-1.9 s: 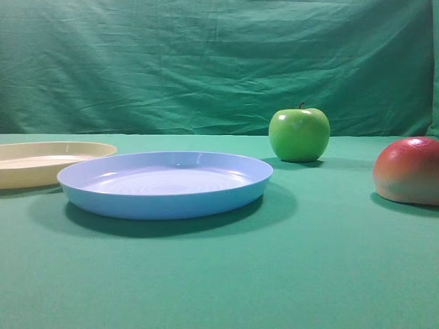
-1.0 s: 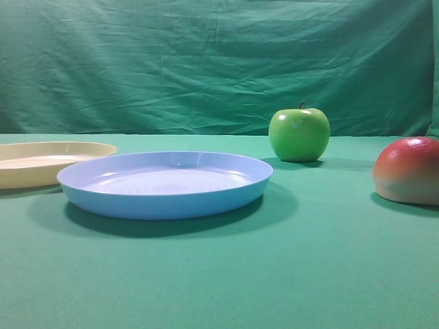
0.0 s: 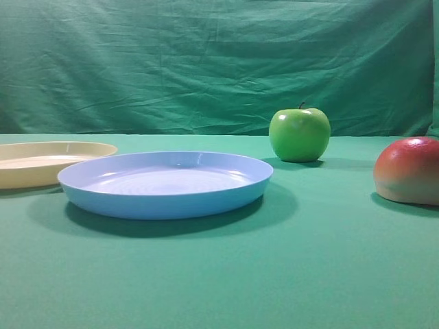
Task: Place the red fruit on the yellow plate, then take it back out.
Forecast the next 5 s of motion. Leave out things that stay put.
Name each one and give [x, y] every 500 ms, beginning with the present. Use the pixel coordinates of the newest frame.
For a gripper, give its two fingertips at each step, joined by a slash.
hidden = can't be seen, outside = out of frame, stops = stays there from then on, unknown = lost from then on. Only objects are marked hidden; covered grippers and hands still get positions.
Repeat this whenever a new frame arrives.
red fruit: [414, 171] [414, 171] [414, 171] [414, 171] [413, 171] [413, 170] [404, 156] [302, 2] hidden [46, 58] [39, 99]
black robot gripper: outside outside outside [417, 93]/[438, 84] [413, 117]/[435, 106] [406, 154]/[429, 142] [399, 188]/[424, 175] outside outside [29, 64]/[63, 55] [26, 63]/[72, 62]

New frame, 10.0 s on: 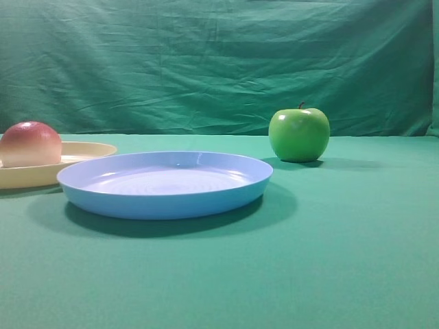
black robot gripper: outside outside outside outside outside outside outside outside [170, 34]/[184, 39] [88, 70]/[130, 70] [7, 105]/[76, 100]

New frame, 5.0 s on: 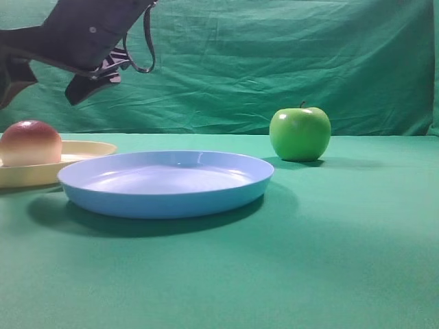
red fruit: [31, 145] [31, 145] [39, 142] [85, 66] hidden hidden [397, 27] [420, 122] [413, 145] [419, 169] [419, 169]
black robot gripper: [0, 108]/[71, 103] [1, 145]/[75, 134] [25, 156]/[58, 147] [75, 77]/[105, 72] outside outside [387, 34]/[410, 24] [410, 141]/[433, 129] [394, 161]/[424, 148] [376, 158]/[432, 147] outside

